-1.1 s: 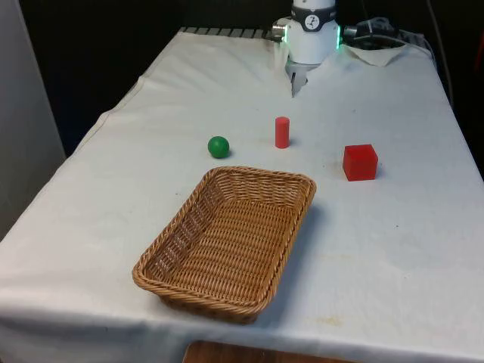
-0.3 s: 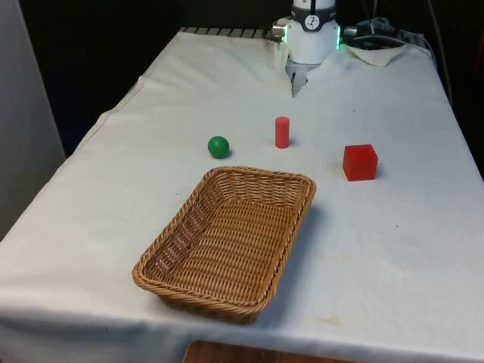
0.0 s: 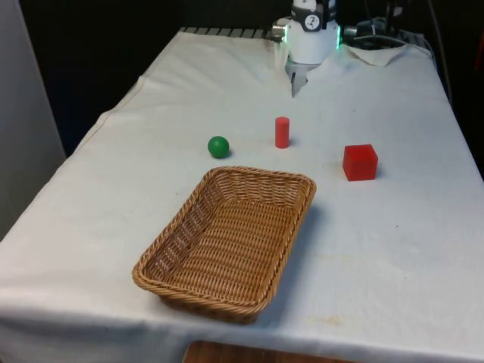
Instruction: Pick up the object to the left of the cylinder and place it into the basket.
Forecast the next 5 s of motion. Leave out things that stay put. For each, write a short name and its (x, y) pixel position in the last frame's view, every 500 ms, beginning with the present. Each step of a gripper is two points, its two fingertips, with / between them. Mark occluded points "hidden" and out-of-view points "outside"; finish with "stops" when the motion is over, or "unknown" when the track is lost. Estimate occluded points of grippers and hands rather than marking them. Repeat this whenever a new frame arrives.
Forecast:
red cube: (360, 163) (360, 163) (360, 163) (360, 163) (360, 163) (360, 163) (360, 163) (357, 163) (351, 161) (345, 152) (333, 150)
black two-finger gripper: (324, 28)/(386, 31) (346, 51)/(406, 55) (350, 72)/(407, 75) (349, 97)/(405, 99) (334, 121)/(386, 124) (325, 141)/(376, 144) (326, 157)/(376, 160) (329, 168)/(372, 172) (334, 170)/(364, 173) (327, 161)/(359, 165) (314, 160)/(348, 164)

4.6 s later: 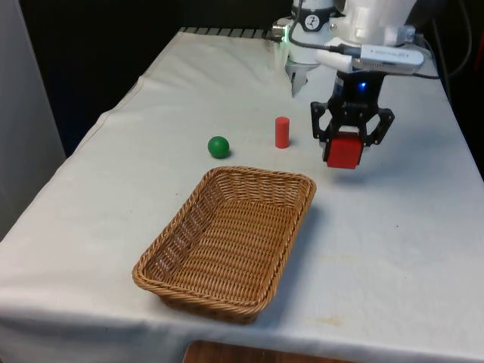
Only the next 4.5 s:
red cube: (344, 150) (331, 150) (318, 150) (287, 158) (258, 180) (229, 211) (221, 225) (220, 231) stops
black two-finger gripper: (325, 160)/(358, 163) (311, 160)/(345, 164) (297, 160)/(333, 165) (266, 168)/(302, 175) (236, 189)/(274, 197) (208, 220)/(245, 228) (196, 224)/(246, 235) (188, 215)/(250, 229) (184, 194)/(249, 209) (182, 177)/(250, 194)

